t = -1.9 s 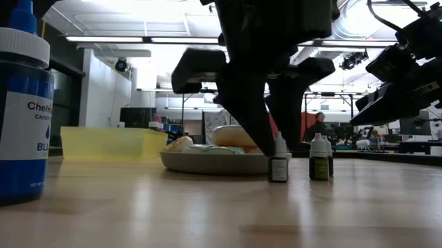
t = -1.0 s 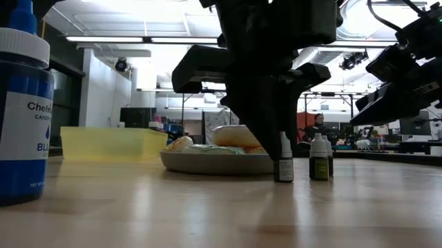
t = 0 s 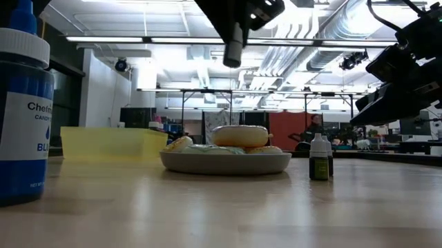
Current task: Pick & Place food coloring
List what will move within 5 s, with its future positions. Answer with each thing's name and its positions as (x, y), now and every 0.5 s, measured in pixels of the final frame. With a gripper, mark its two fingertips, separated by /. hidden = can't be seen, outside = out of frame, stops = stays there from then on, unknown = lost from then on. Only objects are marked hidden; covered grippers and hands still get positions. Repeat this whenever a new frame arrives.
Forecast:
small dropper bottle with white label: (234, 46) (210, 43) (170, 67) (126, 98) (115, 124) hidden hidden hidden hidden hidden hidden
robot's left gripper: (237, 47)/(230, 43) (217, 39)/(212, 35) (160, 78)/(156, 75) (127, 100)/(127, 98) (115, 120)/(117, 120) (113, 135)/(116, 135) (116, 144)/(118, 145) (115, 143)/(120, 145) (120, 140)/(126, 142) (135, 104)/(141, 105) (170, 58)/(175, 57)

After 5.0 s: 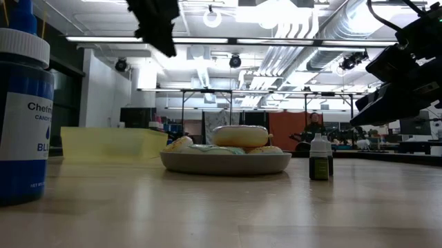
robot's left gripper: (170, 58)/(175, 57) (201, 42)/(203, 39) (250, 32)/(250, 24) (279, 60)/(277, 51) (305, 96)/(302, 82) (311, 132)/(312, 122) (312, 144)/(324, 136) (311, 144)/(321, 139) (313, 151)/(320, 148) (317, 154)/(325, 153) (317, 154)/(324, 154)

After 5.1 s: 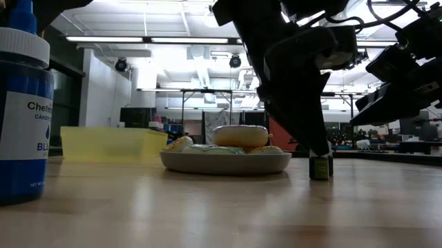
small dropper bottle with green label: (318, 158) (320, 131) (308, 85) (280, 46) (235, 33) (182, 36) (151, 70) hidden hidden hidden hidden
robot's left gripper: (317, 154)/(323, 154) (321, 146)/(323, 145) (309, 75)/(309, 72) (288, 43)/(287, 40) (231, 24)/(229, 21) (185, 35)/(184, 33) (154, 70)/(154, 69) (126, 99)/(128, 98) (127, 127)/(128, 127) (131, 139)/(132, 140) (131, 142)/(133, 142)

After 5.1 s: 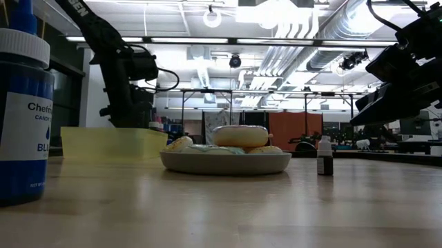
robot's left gripper: (131, 142)/(133, 142) (129, 142)/(133, 143) (131, 143)/(135, 143) (134, 137)/(139, 137) (156, 107)/(160, 106) (190, 67)/(195, 59) (215, 47)/(219, 34) (260, 37)/(264, 19) (300, 65)/(305, 47) (322, 106)/(321, 98) (330, 135)/(329, 132)

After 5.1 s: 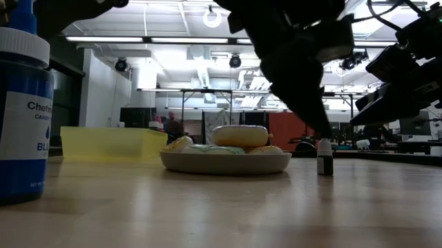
small dark dropper bottle: (325, 156) (325, 156) (325, 156) (325, 156) (325, 156) (325, 156) (325, 156) (315, 130) (298, 87) (255, 63) (205, 62)
robot's left gripper: (328, 140)/(327, 138) (326, 153)/(327, 154) (325, 153)/(326, 154) (325, 153)/(326, 153) (332, 159)/(335, 159) (330, 160)/(332, 160) (331, 159)/(332, 159) (325, 140)/(326, 139) (316, 90)/(317, 87) (258, 68)/(259, 64) (204, 60)/(205, 58)

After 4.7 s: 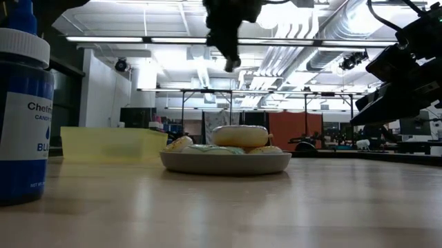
small dark dropper bottle: (231, 59) (188, 65) (150, 104) (139, 123) hidden hidden hidden hidden hidden hidden hidden
robot's left gripper: (233, 65)/(235, 63) (190, 70)/(191, 68) (146, 108)/(149, 108) (142, 125)/(145, 125) (146, 134)/(149, 135) (146, 143)/(148, 143) (148, 144)/(150, 144) (147, 149)/(149, 150) (147, 148)/(152, 149) (151, 136)/(156, 136) (161, 109)/(166, 109)

